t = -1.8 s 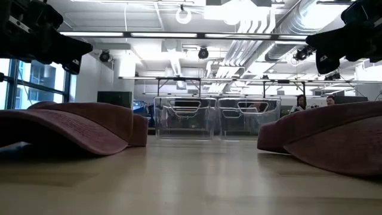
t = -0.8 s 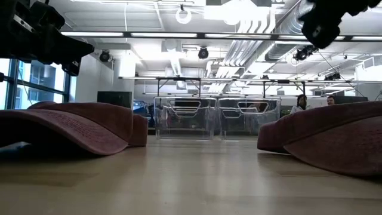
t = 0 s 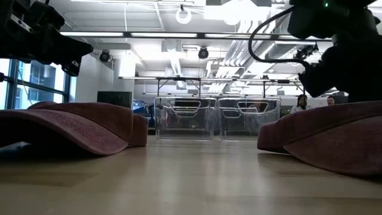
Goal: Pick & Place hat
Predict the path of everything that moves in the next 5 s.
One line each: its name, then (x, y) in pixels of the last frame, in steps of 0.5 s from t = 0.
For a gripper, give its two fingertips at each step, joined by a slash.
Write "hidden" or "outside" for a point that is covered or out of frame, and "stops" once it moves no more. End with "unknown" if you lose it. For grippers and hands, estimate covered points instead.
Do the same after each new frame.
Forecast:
maroon baseball cap: (340, 137) (331, 137) (200, 88) (211, 87) (235, 64) (251, 50) (236, 62) (215, 79) (227, 70) (243, 63) (252, 75)
robot's left gripper: (91, 51)/(91, 51) (79, 23)/(79, 23) (107, 22)/(107, 22) (183, 19)/(180, 11) (223, 21)/outside outside outside (211, 3)/(211, 3) (203, 3)/(203, 3) outside (228, 13)/outside
robot's right gripper: (376, 133)/outside (342, 122)/(342, 124) (223, 41)/(223, 42) (221, 33)/(221, 33) outside outside outside (264, 12)/(238, 43) outside outside outside

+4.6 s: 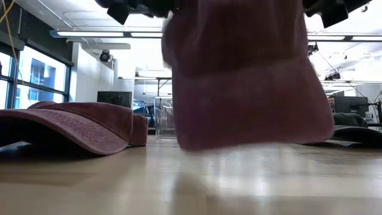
maroon baseball cap: (244, 69) (254, 76) (252, 39) (224, 24) (200, 45) (197, 31) (209, 15) (246, 12) (272, 42) (284, 64) (286, 70)
robot's right gripper: outside outside outside outside (290, 23)/(251, 58) outside/(242, 39) outside outside outside outside outside

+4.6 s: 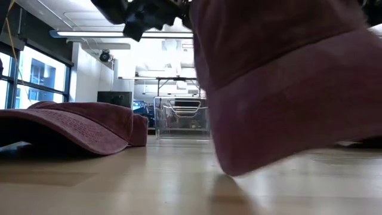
maroon baseball cap: (286, 69) (286, 70) (286, 71) (283, 72) (279, 75) (263, 75) (233, 67) (203, 60) (185, 65) (184, 89) (185, 99)
robot's left gripper: outside outside (243, 7)/outside (253, 7)/outside outside outside outside (194, 23)/(194, 23) (198, 50)/(198, 50) (197, 63)/(197, 63) (196, 76)/(196, 76)
robot's right gripper: outside outside outside outside outside (331, 47)/(308, 66) (321, 82)/(308, 92) (307, 72)/(298, 79) (302, 72)/(295, 78) (300, 72)/(293, 77) (299, 71)/(292, 76)

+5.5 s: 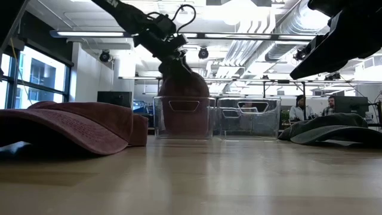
dark green baseball cap: (332, 129) (332, 129) (332, 129) (332, 129) (324, 130) (295, 96) (257, 66) (224, 49) (204, 48) (193, 46) (182, 44)
robot's left gripper: (193, 75)/(192, 76) (191, 53)/(191, 56) (199, 32)/(197, 29) (217, 32)/(217, 31) (217, 33)/(217, 32) (224, 18)/(224, 17) outside (160, 19)/(160, 17) (166, 40)/(160, 19) (160, 34)/(157, 8) (152, 39)/(150, 16)
robot's right gripper: (299, 71)/(293, 76) (296, 68)/(290, 74) outside/(360, 100) (354, 127)/(338, 115) (341, 133)/(339, 128) (307, 73)/(307, 72) outside (229, 29)/(230, 28) (200, 21)/(200, 21) (192, 24)/(192, 23) (195, 23)/(195, 22)

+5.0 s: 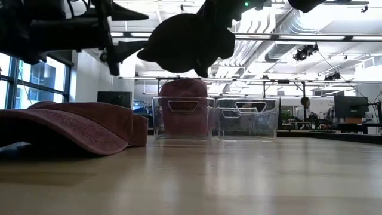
dark green baseball cap: (182, 44) (179, 41) (185, 31) (198, 24) (201, 25) (204, 27) (210, 29) (213, 35) (218, 54) (235, 76) (246, 78)
robot's left gripper: (152, 39)/(150, 16) (168, 35)/(168, 13) (169, 19)/(169, 18) (171, 54)/(171, 54) (170, 45)/(170, 45) (167, 51)/(167, 51) (167, 70)/(167, 71) (177, 65)/(177, 65) (176, 66)/(176, 66) (184, 93)/(184, 93) (193, 89)/(193, 89)
robot's right gripper: (195, 23)/(195, 22) (194, 23)/(194, 23) (194, 40)/(196, 33) outside/(244, 7) outside outside outside (234, 29)/(233, 32) (229, 45)/(230, 46) (238, 38)/(231, 45) (245, 103)/(238, 97)

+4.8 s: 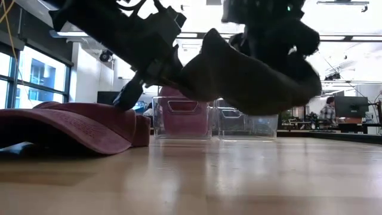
dark green baseball cap: (248, 78) (244, 78) (240, 79) (242, 77) (245, 77) (243, 79) (241, 81) (240, 81) (240, 79) stops
robot's right gripper: (244, 91)/(237, 88) (253, 100)/(245, 94) (260, 100)/(255, 94) (249, 72)/(249, 72) (263, 81)/(260, 79) (253, 49)/(247, 50) (252, 81)/(252, 81) (246, 68)/(245, 68) (270, 117)/(270, 117) (279, 41)/(267, 45) (309, 109)/(285, 90)

